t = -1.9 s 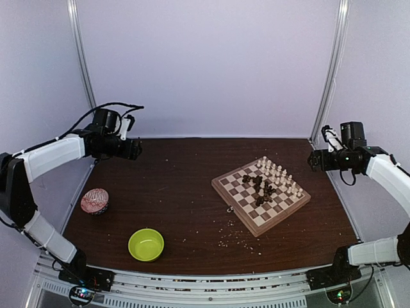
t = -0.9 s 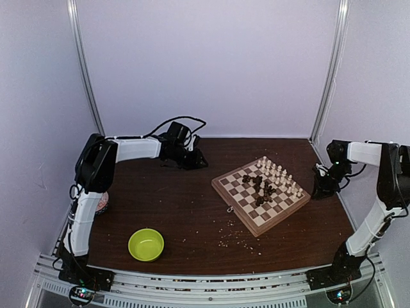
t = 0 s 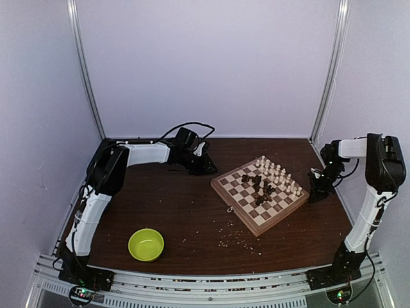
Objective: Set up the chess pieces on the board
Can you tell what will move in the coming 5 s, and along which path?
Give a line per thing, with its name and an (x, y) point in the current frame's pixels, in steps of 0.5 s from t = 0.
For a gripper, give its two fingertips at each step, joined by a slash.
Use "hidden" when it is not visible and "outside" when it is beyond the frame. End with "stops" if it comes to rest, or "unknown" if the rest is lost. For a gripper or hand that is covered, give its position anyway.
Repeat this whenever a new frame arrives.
wooden chessboard: (260, 194) (258, 192) (253, 192) (248, 191) (242, 192) (232, 194) (226, 195) stops
tall dark chess piece: (256, 186) (254, 184) (249, 185) (244, 185) (237, 186) (226, 188) (219, 189) stops
dark chess bishop: (253, 179) (251, 178) (245, 179) (239, 181) (232, 182) (222, 184) (216, 185) stops
dark chess bishop: (258, 201) (258, 199) (258, 199) (258, 199) (255, 199) (246, 199) (240, 200) stops
dark chess rook: (244, 179) (242, 178) (236, 182) (231, 185) (224, 189) (213, 193) (206, 195) stops
left gripper: (216, 173)/(217, 170) (215, 179)/(217, 176) (211, 189)/(213, 186) (207, 198)/(209, 195) (202, 207)/(204, 206) (193, 216)/(195, 214) (184, 219)/(186, 217) (179, 202)/(183, 198) (179, 183)/(182, 177) (179, 188)/(182, 183) (179, 188)/(183, 182)
right gripper: (309, 203)/(309, 200) (307, 194)/(306, 191) (299, 193)/(298, 190) (291, 192)/(290, 189) (282, 192)/(281, 189) (273, 198)/(272, 195) (271, 190)/(268, 187) (255, 181)/(250, 178) (228, 185)/(220, 181) (224, 185)/(216, 182) (222, 189)/(216, 187)

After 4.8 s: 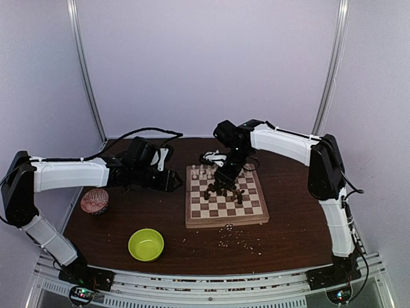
tall dark chess piece: (219, 189) (219, 189) (222, 190) (226, 202) (222, 181) (221, 175) (224, 172) (228, 170) (228, 194) (226, 208) (223, 208)
dark chess bishop: (216, 185) (216, 185) (216, 185) (216, 185) (216, 185) (216, 185) (216, 186) (215, 186) (185, 176) (165, 177) (165, 179)
left gripper: (179, 187)/(183, 182) (179, 188)/(183, 183) (181, 190)/(184, 186) (188, 192)/(190, 187) (194, 191)/(197, 186) (209, 186)/(209, 176) (214, 188)/(215, 179) (213, 192)/(214, 186) (185, 184)/(186, 180) (166, 185)/(168, 182) (165, 187)/(167, 184)
right gripper: (222, 189)/(215, 186) (222, 190)/(216, 188) (225, 190)/(220, 188) (229, 199)/(225, 198) (227, 178)/(225, 176) (227, 172)/(225, 169) (229, 170)/(227, 167) (231, 170)/(229, 167) (231, 194)/(227, 192) (228, 207)/(224, 206) (225, 207)/(220, 206)

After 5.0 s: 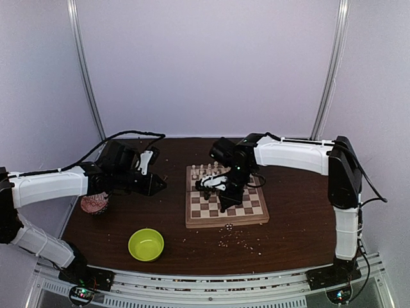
dark chess bishop: (165, 179) (165, 182) (167, 184) (175, 189) (193, 194) (199, 201) (200, 203) (206, 192) (221, 174) (225, 168) (225, 167)
left gripper: (165, 187)/(167, 184) (166, 189)/(167, 186) (167, 192)/(169, 189) (175, 196)/(176, 193) (190, 201)/(192, 198) (196, 207)/(198, 204) (197, 209)/(200, 206) (191, 196)/(194, 194) (197, 168)/(200, 165) (208, 162)/(211, 158) (220, 164)/(222, 160)
right gripper: (225, 207)/(220, 206) (225, 207)/(220, 206) (225, 209)/(220, 207) (226, 205)/(219, 203) (222, 193)/(217, 192) (211, 203)/(205, 200) (205, 205)/(202, 202) (211, 194)/(207, 191) (224, 178)/(222, 176) (228, 173)/(226, 171) (226, 173)/(224, 170)

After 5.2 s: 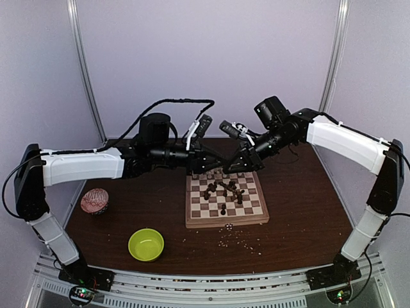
dark chess bishop: (225, 166) (221, 178) (214, 199) (212, 212) stops
left gripper: (224, 165)/(226, 160) (220, 177)/(223, 175) (212, 201)/(216, 199) (210, 214)/(216, 213) (210, 214)/(217, 213) (211, 212)/(218, 210) (211, 212)/(218, 211) (210, 214)/(218, 213) (200, 210)/(207, 208) (193, 208)/(199, 205) (194, 207)/(199, 204)
right gripper: (225, 173)/(224, 169) (239, 180)/(236, 175) (263, 193)/(260, 189) (266, 191)/(262, 188) (265, 191)/(261, 189) (264, 193)/(261, 191) (264, 194)/(260, 191) (264, 194)/(260, 191) (253, 194)/(249, 191) (243, 198)/(238, 196) (241, 201)/(236, 198)

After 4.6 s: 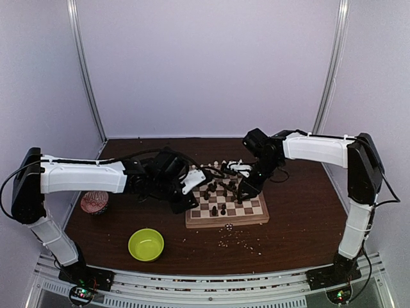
dark chess bishop: (240, 200) (238, 199) (238, 199) (237, 200) (237, 199) (237, 199) (237, 200) (233, 205) (232, 209) stops
left gripper: (193, 208)/(199, 205) (194, 207)/(199, 204) (194, 206)/(200, 203) (192, 203)/(197, 200) (190, 201)/(194, 198) (190, 201)/(194, 198) (190, 201)/(194, 198) (190, 201)/(194, 198) (190, 201)/(194, 198) (192, 201)/(198, 197) (199, 199)/(207, 195)
right gripper: (243, 200)/(238, 197) (241, 201)/(236, 199) (240, 203)/(235, 201) (240, 202)/(235, 200) (239, 200)/(234, 198) (238, 200)/(233, 198) (238, 201)/(233, 199) (235, 205)/(230, 203) (234, 208)/(229, 206) (241, 201)/(236, 199) (255, 197)/(251, 194)

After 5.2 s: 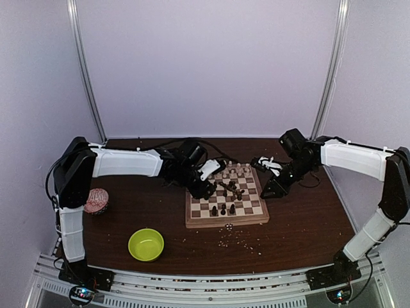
dark chess rook: (206, 195) (206, 195) (204, 198) (199, 205) (193, 212) stops
left gripper: (202, 198)/(212, 194) (204, 199)/(210, 196) (202, 202)/(208, 200) (196, 208)/(202, 206) (190, 215)/(196, 213) (192, 215)/(197, 213) (194, 212)/(200, 210) (199, 197)/(206, 195) (201, 191)/(209, 187) (204, 198)/(210, 195) (203, 195)/(208, 193)
right gripper: (264, 198)/(260, 196) (263, 197)/(259, 195) (262, 196)/(258, 193) (260, 194)/(256, 191) (258, 191)/(254, 189) (258, 192)/(254, 189) stops

